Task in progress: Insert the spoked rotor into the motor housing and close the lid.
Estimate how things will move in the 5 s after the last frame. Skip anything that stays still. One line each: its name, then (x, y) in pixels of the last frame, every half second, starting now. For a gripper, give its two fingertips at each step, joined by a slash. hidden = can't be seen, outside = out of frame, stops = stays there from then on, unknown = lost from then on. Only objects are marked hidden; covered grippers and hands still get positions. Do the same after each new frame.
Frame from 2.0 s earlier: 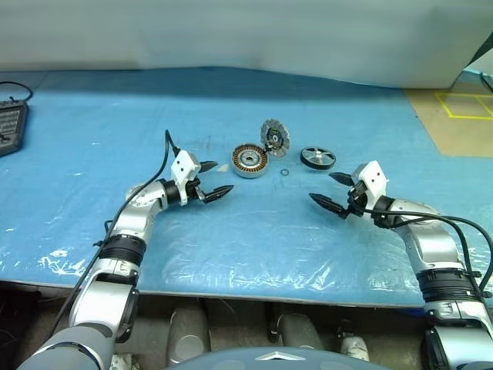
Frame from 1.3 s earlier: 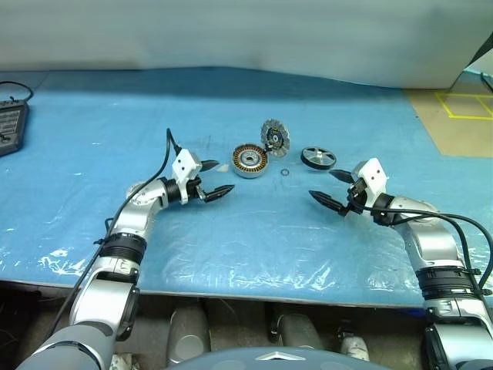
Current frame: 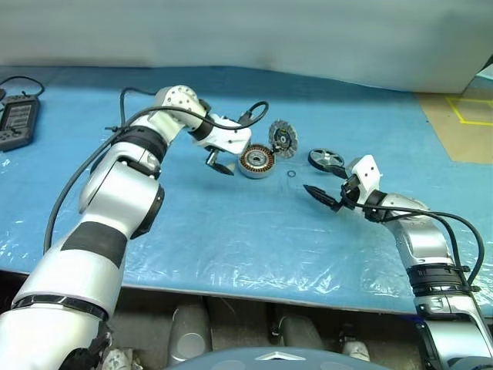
motor housing with copper coils: (257, 161) (256, 161) (256, 161) (257, 161) (257, 161) (257, 161) (256, 161) (255, 162) (257, 164) (261, 176) (268, 188)
round silver motor lid: (283, 139) (282, 139) (283, 139) (283, 139) (283, 139) (283, 139) (283, 140) (282, 141) (283, 143) (287, 151) (293, 162)
left gripper: (234, 174)/(243, 151) (238, 169)/(253, 148) (236, 177)/(253, 153) (236, 184)/(255, 157) (241, 183)/(260, 156) (245, 185)/(264, 157) (247, 183)/(262, 160) (248, 181)/(260, 162) (251, 182)/(260, 165) (252, 192)/(262, 175) (257, 204)/(267, 187)
right gripper: (303, 185)/(324, 166) (317, 189)/(337, 170) (317, 191)/(338, 172) (317, 193)/(338, 173) (316, 191)/(338, 172) (315, 192)/(337, 173) (315, 192)/(338, 173) (315, 193)/(338, 174) (315, 192)/(338, 174) (314, 190)/(337, 171) (311, 187)/(334, 168)

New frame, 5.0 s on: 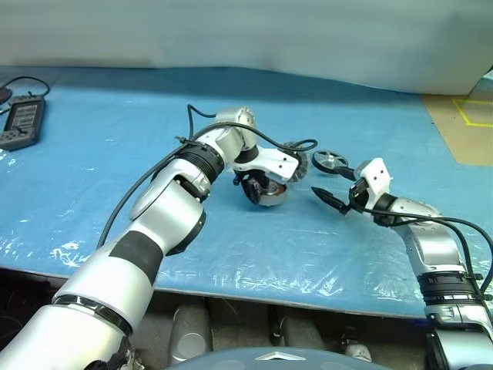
motor housing with copper coils: (268, 188) (270, 202) (268, 222) (263, 221) (264, 220) (264, 220) (264, 220) (259, 215) stops
round silver motor lid: (293, 162) (295, 175) (301, 195) (294, 196) (295, 194) (295, 194) (295, 194) (277, 185) stops
spoked rotor with black rim: (330, 162) (330, 162) (329, 161) (326, 160) (327, 160) (327, 160) (327, 160) (324, 158) (323, 157) (320, 155) (319, 154)
left gripper: (257, 204)/(267, 187) (259, 221)/(269, 202) (252, 244)/(265, 219) (235, 236)/(249, 209) (264, 216)/(270, 183) (257, 239)/(257, 205) (240, 234)/(236, 201) (243, 237)/(239, 204) (242, 234)/(239, 200) (242, 230)/(240, 195) (238, 229)/(235, 196)
right gripper: (311, 187)/(334, 168) (307, 189)/(328, 170) (307, 189)/(327, 170) (308, 192)/(328, 173) (313, 211)/(333, 189) (345, 276)/(345, 235) (311, 267)/(303, 225) (293, 235)/(289, 196) (299, 221)/(300, 187) (309, 190)/(321, 164) (290, 188)/(301, 164)

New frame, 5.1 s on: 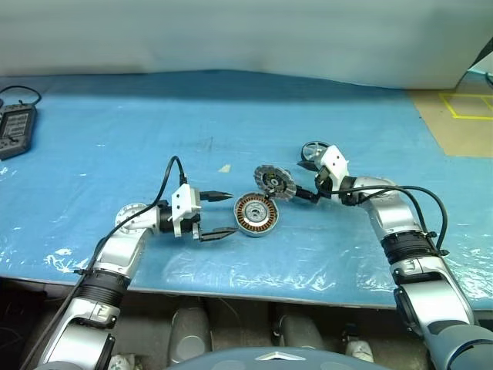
small dark washer ring: (287, 173) (287, 173) (287, 173) (290, 179) (301, 209) (290, 222) (261, 213) (254, 208) (254, 208) (257, 210) (261, 212)
right gripper: (286, 188)/(297, 163) (283, 185)/(293, 165) (283, 178)/(289, 166) (287, 181)/(289, 175) (298, 212)/(302, 205) (287, 227)/(288, 217) (258, 218)/(259, 208) (251, 212)/(253, 203) (250, 214)/(252, 203) (249, 217)/(252, 200) (247, 221)/(252, 197)

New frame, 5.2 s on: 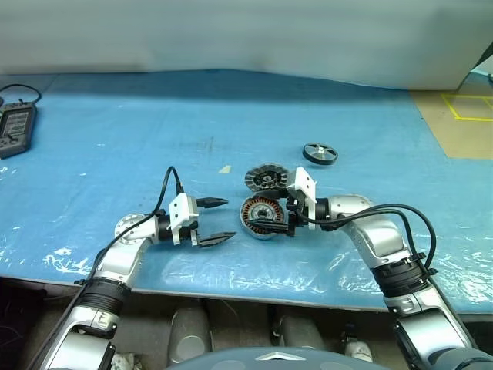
spoked rotor with black rim: (320, 154) (320, 154) (320, 154) (320, 154) (320, 154) (321, 155) (321, 155) (320, 156) (331, 159) (324, 188) (292, 206)
right gripper: (246, 223)/(252, 196) (257, 210)/(257, 207) (258, 210)/(259, 206) (259, 211)/(260, 207) (313, 203)/(313, 200) (326, 170)/(328, 166) (328, 160)/(331, 156) (325, 163)/(328, 159) (334, 167)/(337, 164) (331, 197)/(332, 193) (299, 214)/(301, 210)

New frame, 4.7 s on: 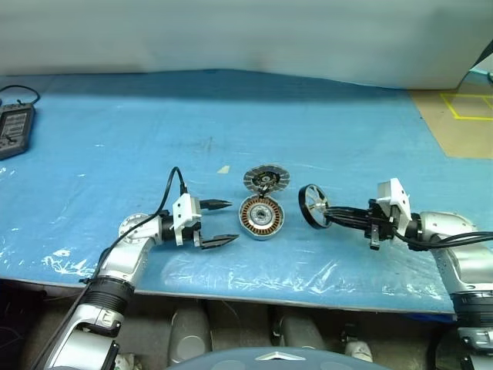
spoked rotor with black rim: (315, 207) (276, 206) (270, 206) (267, 208) (261, 214) stops
right gripper: (324, 215)/(324, 210) (283, 213)/(285, 209) (279, 211)/(280, 207) (276, 212)/(277, 206) (275, 217)/(277, 201) (273, 225)/(277, 194) (267, 221)/(269, 200) (261, 207)/(262, 204) (251, 214)/(252, 211) (268, 193)/(269, 190) (285, 172)/(287, 169)

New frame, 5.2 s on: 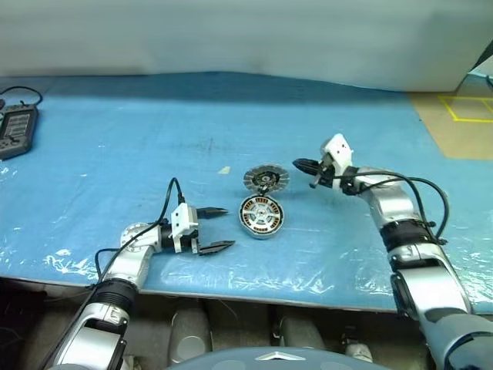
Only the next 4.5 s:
round silver motor lid: (267, 179) (264, 191) (260, 212) (259, 214) (260, 214) (261, 214) stops
right gripper: (292, 163)/(293, 160) (266, 178)/(267, 175) (260, 210)/(261, 207) (260, 219)/(261, 214) (256, 220)/(258, 208) (252, 221)/(256, 201) stops

